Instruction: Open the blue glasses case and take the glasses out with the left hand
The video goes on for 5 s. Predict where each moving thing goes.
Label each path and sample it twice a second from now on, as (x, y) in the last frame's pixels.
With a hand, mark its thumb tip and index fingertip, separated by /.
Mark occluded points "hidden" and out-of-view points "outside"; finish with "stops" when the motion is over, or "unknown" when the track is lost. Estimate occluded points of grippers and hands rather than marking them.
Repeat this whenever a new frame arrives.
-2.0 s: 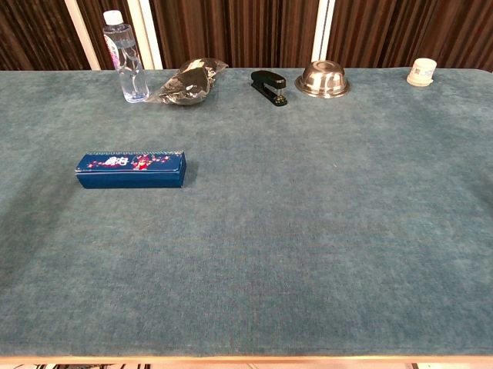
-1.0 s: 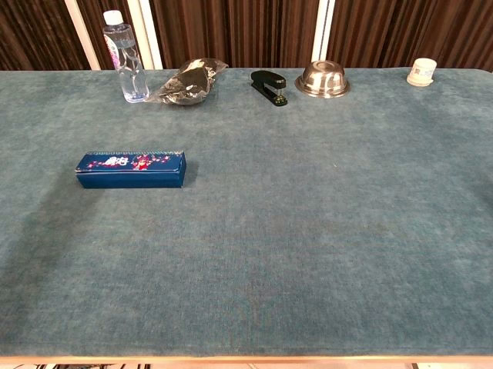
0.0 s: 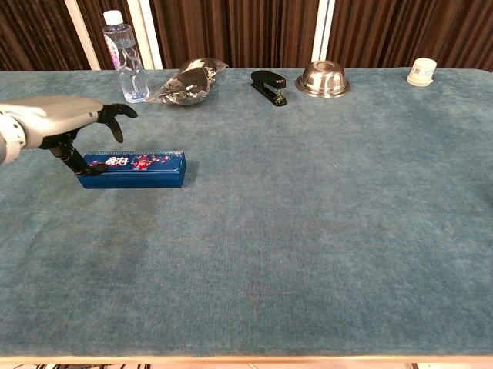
blue glasses case: (132, 170) (132, 170) (132, 170) (131, 170) (130, 171) (130, 171) (130, 169) (132, 165) (133, 161) (134, 159) (136, 155)
left robot hand: (106, 167)/(121, 141) (120, 168)/(132, 148) (123, 171)/(132, 151) (125, 173)/(135, 153) (125, 174)/(133, 154) (125, 174)/(133, 154) (125, 169)/(134, 151) (128, 165)/(136, 148) (128, 159)/(138, 140) (128, 156)/(137, 133) (131, 152)/(140, 127)

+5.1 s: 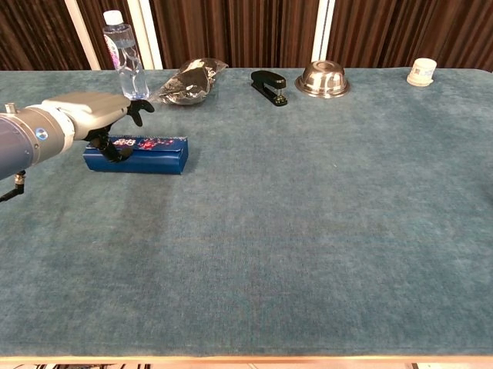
blue glasses case: (136, 155) (143, 149) (144, 149) (144, 149) (144, 149) (144, 149) (145, 148) (146, 145) stops
left robot hand: (132, 151)/(140, 125) (139, 145)/(146, 119) (143, 124)/(147, 98) (141, 129)/(145, 93) (131, 142)/(137, 99) (134, 144)/(139, 103) (143, 132)/(147, 99) (150, 117)/(153, 93) (126, 125)/(137, 92) (65, 139)/(93, 85) (72, 176)/(102, 134)

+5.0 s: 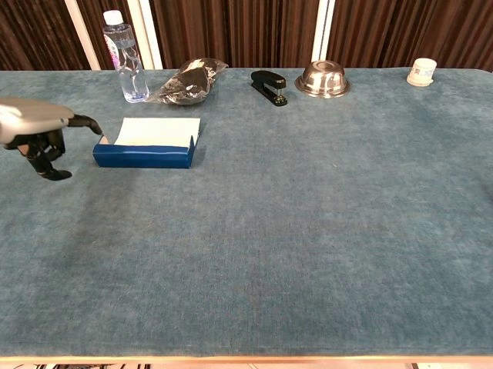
blue glasses case: (149, 144) (149, 144) (137, 150) (136, 163) (131, 178) (140, 191) (146, 193) (146, 193) (145, 195) (138, 205) (137, 208)
wire-frame glasses: hidden hidden hidden hidden (152, 172) (161, 171) (165, 172) (165, 172) (162, 174) (149, 181) (143, 184)
left robot hand: (71, 175)/(101, 133) (85, 186)/(113, 145) (75, 190)/(95, 156) (96, 208)/(118, 174) (123, 226)/(150, 194) (159, 218)/(182, 192) (174, 189)/(195, 161) (159, 161)/(177, 134) (146, 173)/(163, 149) (115, 182)/(134, 160) (106, 184)/(125, 163)

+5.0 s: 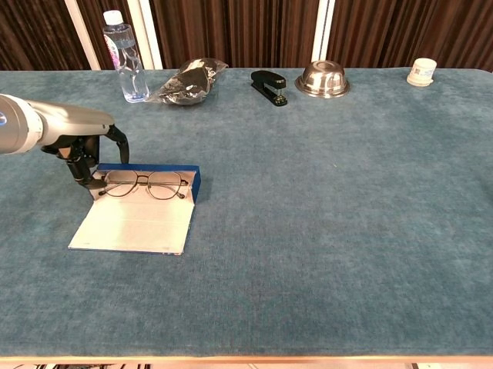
blue glasses case: (137, 208) (137, 208) (137, 208) (137, 208) (137, 208) (135, 205) (130, 195) (121, 184) (116, 182) (116, 176) (116, 176)
wire-frame glasses: (143, 184) (143, 184) (143, 184) (143, 184) (142, 184) (141, 180) (136, 169) (124, 157) (119, 155) stops
left robot hand: (106, 184)/(125, 164) (125, 164)/(138, 147) (141, 167)/(150, 153) (145, 173)/(151, 160) (145, 175)/(151, 164) (144, 170)/(150, 161) (139, 158)/(146, 149) (128, 146)/(136, 136) (123, 144)/(130, 133) (122, 139)/(129, 127) (121, 138)/(129, 127)

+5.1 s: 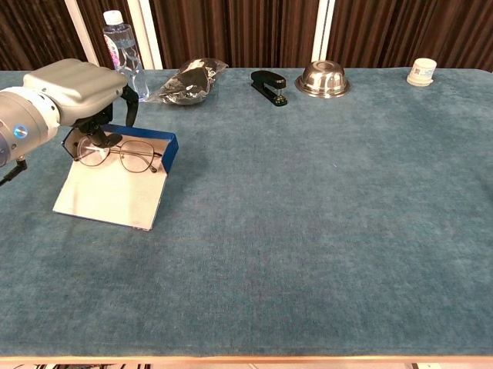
blue glasses case: (116, 176) (113, 178) (111, 173) (113, 167) stops
wire-frame glasses: (116, 155) (90, 215) stops
left robot hand: (121, 138)/(129, 127) (117, 140)/(125, 129) (115, 141)/(122, 124) (116, 148)/(128, 108) (100, 152)/(115, 112) (66, 185)/(77, 163) (78, 206)/(86, 189) (85, 210)/(92, 197) (91, 211)/(96, 201) (92, 211)/(95, 205) (92, 210)/(94, 206)

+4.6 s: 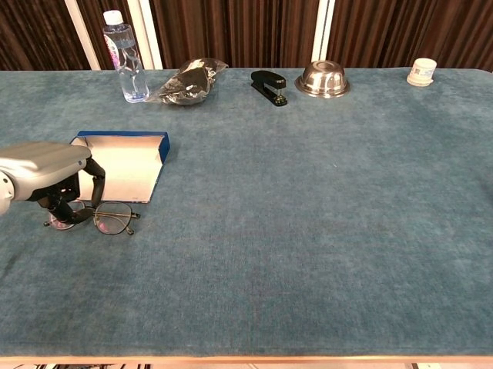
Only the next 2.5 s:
wire-frame glasses: (91, 217) (91, 216) (121, 194) (167, 181) (216, 183) (227, 189)
left robot hand: (92, 211)/(95, 206) (92, 209)/(94, 206) (120, 188)/(122, 184) (164, 175)/(167, 171) (206, 182)/(210, 171) (206, 192)/(214, 172)

